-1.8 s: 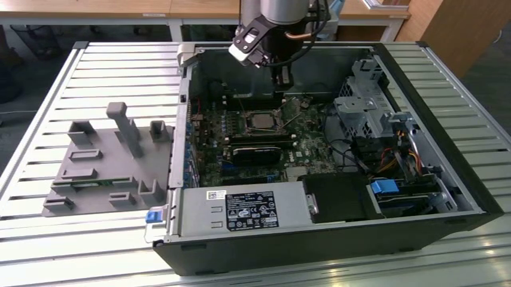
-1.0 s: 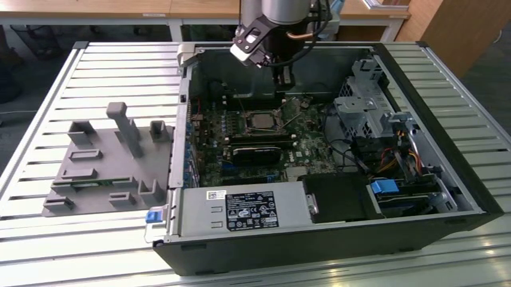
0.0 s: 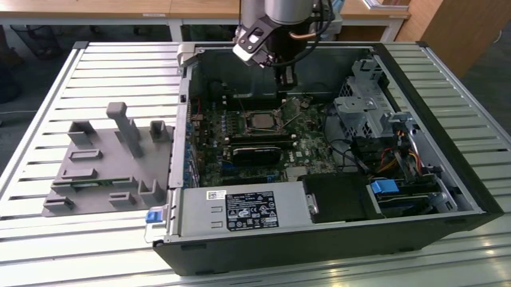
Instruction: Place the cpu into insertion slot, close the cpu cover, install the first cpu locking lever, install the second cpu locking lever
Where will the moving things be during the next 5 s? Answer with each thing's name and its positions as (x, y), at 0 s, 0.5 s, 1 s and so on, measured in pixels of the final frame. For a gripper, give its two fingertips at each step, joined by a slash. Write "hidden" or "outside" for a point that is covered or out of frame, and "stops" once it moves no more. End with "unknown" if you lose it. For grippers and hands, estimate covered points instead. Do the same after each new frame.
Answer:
gripper: (283, 112)/(283, 112) (285, 112)/(285, 112) (286, 112)/(286, 112) (287, 112)/(287, 112) (288, 112)/(288, 112) (290, 112)/(290, 111) (292, 112)/(292, 111) stops

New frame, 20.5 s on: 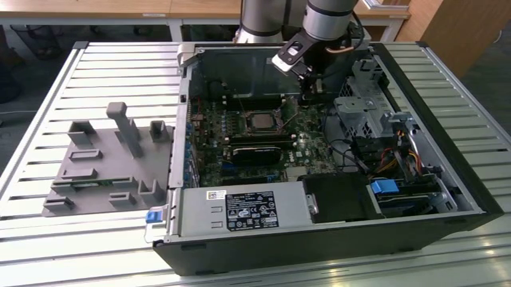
metal cpu cover: (289, 111) (288, 111) (287, 110) (285, 109) (284, 109) (282, 108) (281, 108) stops
gripper: (308, 117)/(308, 116) (306, 117)/(306, 116) (305, 117)/(305, 117) (302, 117)/(302, 117) (299, 118)/(299, 117) (297, 118)/(296, 118) (295, 118)/(295, 118) (294, 119)/(294, 119) stops

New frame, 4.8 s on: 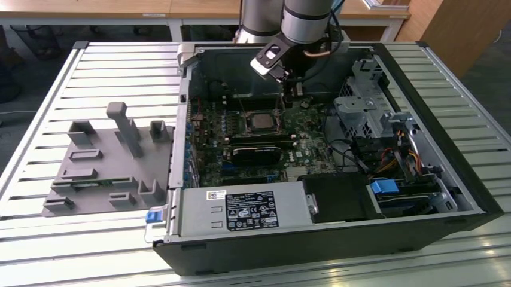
metal cpu cover: (279, 108) (277, 108) (272, 111) (264, 119) stops
gripper: (291, 120)/(291, 120) (289, 121)/(289, 120) (288, 121)/(288, 121) (286, 122)/(286, 121) (284, 122)/(284, 122) (282, 122)/(281, 122) (280, 122)/(280, 122) (277, 123)/(277, 122) stops

